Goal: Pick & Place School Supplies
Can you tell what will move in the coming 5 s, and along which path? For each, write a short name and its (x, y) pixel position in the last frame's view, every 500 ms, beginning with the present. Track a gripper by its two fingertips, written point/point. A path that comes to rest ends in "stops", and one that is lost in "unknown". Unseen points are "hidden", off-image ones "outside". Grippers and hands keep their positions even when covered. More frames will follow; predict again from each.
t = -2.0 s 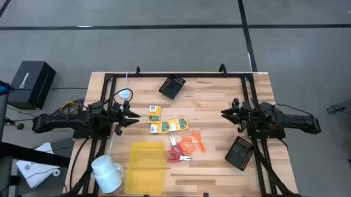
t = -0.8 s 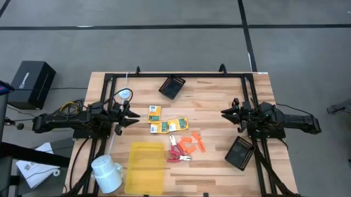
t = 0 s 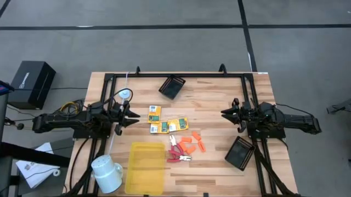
robot's left gripper: (141, 117)/(140, 120) (141, 117)/(140, 120) (141, 117)/(140, 120) (141, 116)/(140, 120) (141, 115)/(140, 119) (128, 95)/(127, 98) (127, 93)/(126, 95) (126, 88)/(124, 89) (160, 95)/(161, 98) (171, 116)/(170, 118) (172, 139)/(169, 143)
robot's right gripper: (221, 115)/(221, 112) (221, 115)/(221, 112) (221, 115)/(221, 112) (221, 115)/(221, 112) (221, 115)/(221, 112) (237, 96)/(237, 94) (253, 91)/(252, 88) (258, 84)/(256, 82) (239, 67)/(240, 64) (233, 53)/(235, 51) (226, 54)/(229, 52)

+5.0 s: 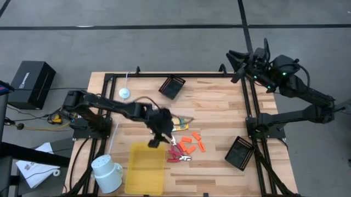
red-handled pliers: (178, 157) (178, 157) (178, 157) (178, 157) (178, 157) (180, 158) (192, 133) (191, 94) (175, 79) (172, 85) (173, 83)
robot's left gripper: (172, 139)/(169, 143) (180, 146)/(179, 152) (173, 148)/(172, 153) (172, 150)/(172, 155) (172, 150)/(172, 153) (174, 151)/(173, 152) (191, 132)/(192, 133) (182, 84)/(182, 85) (167, 84)/(167, 84) (165, 90)/(166, 90) (165, 86)/(165, 86)
robot's right gripper: (226, 54)/(229, 52) (222, 60)/(224, 57) (225, 58)/(227, 55) (225, 57)/(227, 54) (226, 57)/(227, 54) (227, 55)/(228, 52) (228, 54)/(229, 51) (232, 51)/(233, 48) (235, 50)/(237, 47) stops

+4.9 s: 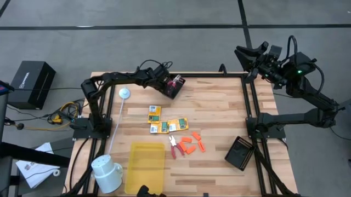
robot's left gripper: (165, 86)/(166, 87) (166, 85)/(168, 86) (168, 87)/(171, 89) (172, 89)/(174, 90) (181, 125)/(181, 130) (179, 112)/(180, 116) (173, 93)/(175, 96) (178, 125)/(177, 129) (176, 139)/(175, 143) (175, 142)/(173, 147) (177, 144)/(176, 148)
robot's right gripper: (235, 50)/(236, 47) (235, 50)/(236, 47) (235, 50)/(236, 47) (234, 52)/(235, 49) (229, 62)/(230, 59) (230, 59)/(231, 57) (230, 59)/(231, 57) (230, 59)/(231, 57) (227, 61)/(228, 58) stops

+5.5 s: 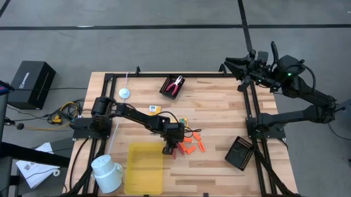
red-handled pliers: (175, 147) (177, 147) (173, 146) (174, 105) (172, 79) (176, 83) (176, 84) (174, 84) (174, 87) stops
robot's left gripper: (177, 144)/(176, 149) (177, 146)/(177, 148) (175, 143)/(175, 144) (175, 99)/(176, 101) (172, 79)/(173, 80) (178, 86)/(179, 86) (173, 82)/(174, 83) (172, 84)/(173, 84) (170, 83)/(175, 84) (176, 69)/(180, 70) (183, 101)/(183, 106)

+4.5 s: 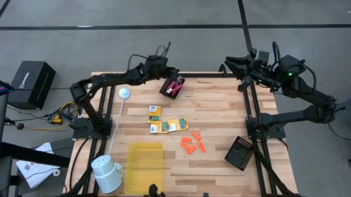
robot's left gripper: (176, 69)/(180, 70) (183, 101)/(183, 106) (182, 117)/(181, 120) (167, 114)/(168, 117) (166, 117)/(166, 119) (165, 109)/(166, 112) (159, 106)/(160, 108) stops
robot's right gripper: (225, 61)/(226, 58) (224, 61)/(225, 58) (202, 82)/(202, 79) (199, 107)/(201, 104) (193, 115)/(195, 113) (179, 114)/(181, 113) (176, 103)/(178, 103) (187, 110)/(189, 110) (187, 118)/(190, 117) (182, 126)/(184, 125) (182, 123)/(184, 122)

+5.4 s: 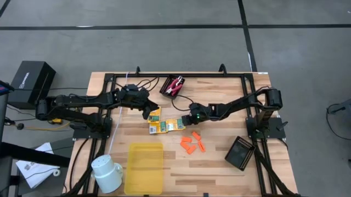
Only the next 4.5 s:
yellow stationery pack: (176, 125) (174, 124) (176, 116) (171, 116) (155, 136) (144, 158) (147, 167) (149, 163) stops
robot's left gripper: (158, 105)/(159, 108) (158, 105)/(159, 108) (157, 101)/(158, 103) (155, 94)/(157, 96) (153, 89)/(155, 91) (154, 90)/(155, 92) (154, 90)/(155, 92) (155, 93)/(156, 94) (155, 104)/(156, 106) (152, 112)/(152, 115)
robot's right gripper: (182, 122)/(184, 121) (183, 121)/(183, 121) (180, 110)/(180, 110) (178, 111)/(178, 111) (159, 131)/(159, 131) (144, 156)/(144, 156) (147, 162)/(147, 162) (143, 152)/(143, 150) (150, 127)/(147, 125) (169, 113)/(165, 110)

